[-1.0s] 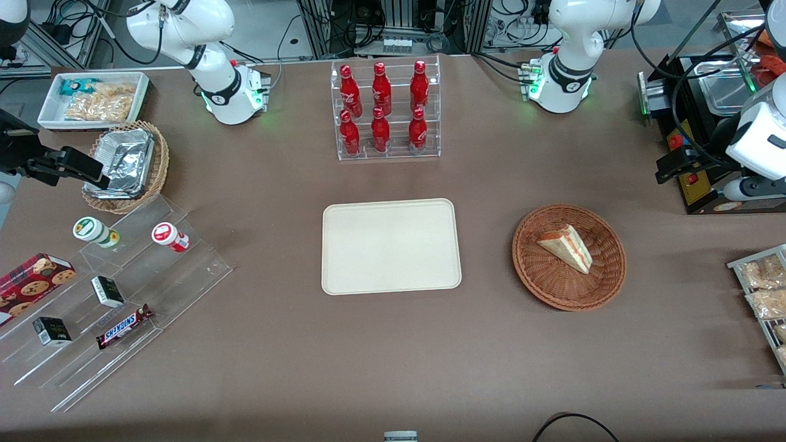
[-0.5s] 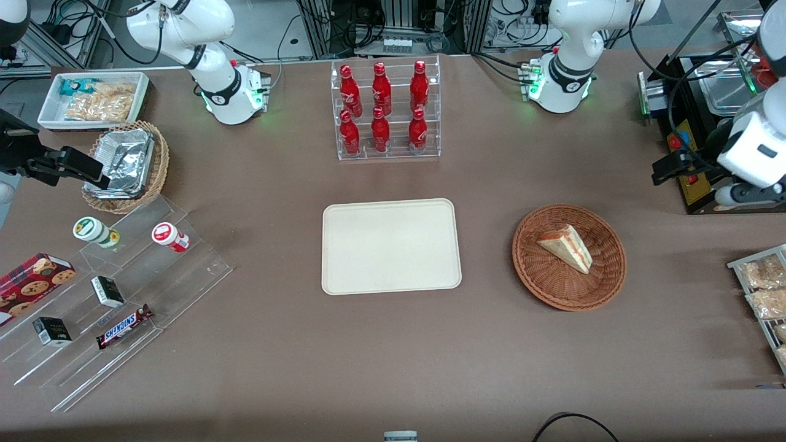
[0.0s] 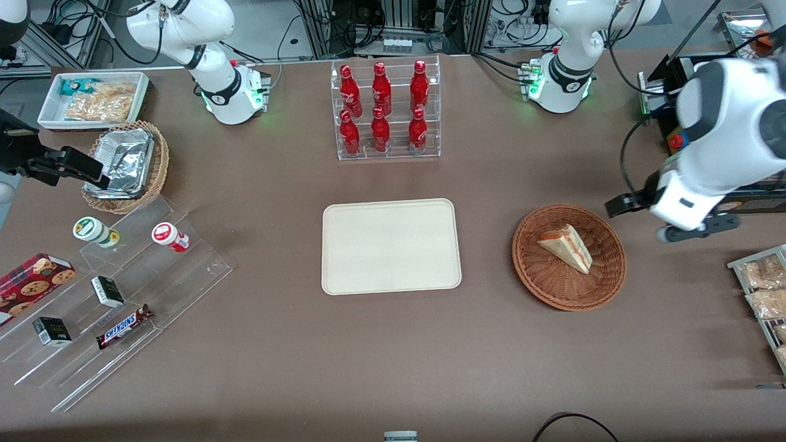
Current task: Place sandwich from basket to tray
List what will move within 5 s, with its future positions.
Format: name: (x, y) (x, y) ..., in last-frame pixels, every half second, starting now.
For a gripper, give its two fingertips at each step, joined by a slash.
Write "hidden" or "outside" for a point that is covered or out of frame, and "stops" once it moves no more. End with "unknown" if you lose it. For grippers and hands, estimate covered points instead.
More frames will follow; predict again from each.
triangular sandwich: (566, 248) (566, 248) (566, 248) (566, 248) (564, 245) (547, 236) (451, 251) (409, 253) (402, 252) stops
gripper: (612, 213)/(652, 204) (568, 231)/(596, 212) (564, 245)/(582, 220) (556, 251)/(572, 226) (560, 246)/(566, 236) (541, 220)/(547, 215) (438, 228)/(446, 225) (398, 232)/(406, 230) (388, 234)/(404, 232) (388, 229)/(422, 223) (480, 215)/(518, 197)

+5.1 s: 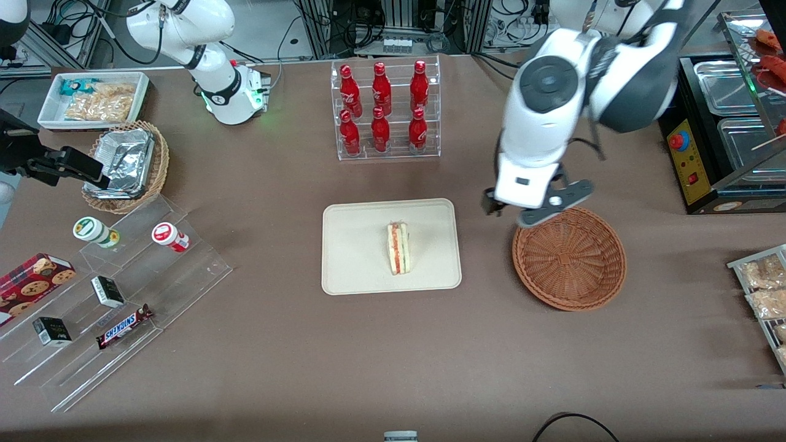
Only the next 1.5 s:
gripper: (500, 213)/(539, 192) (574, 203)/(613, 181) (630, 171)/(673, 157) (646, 173)/(692, 163)

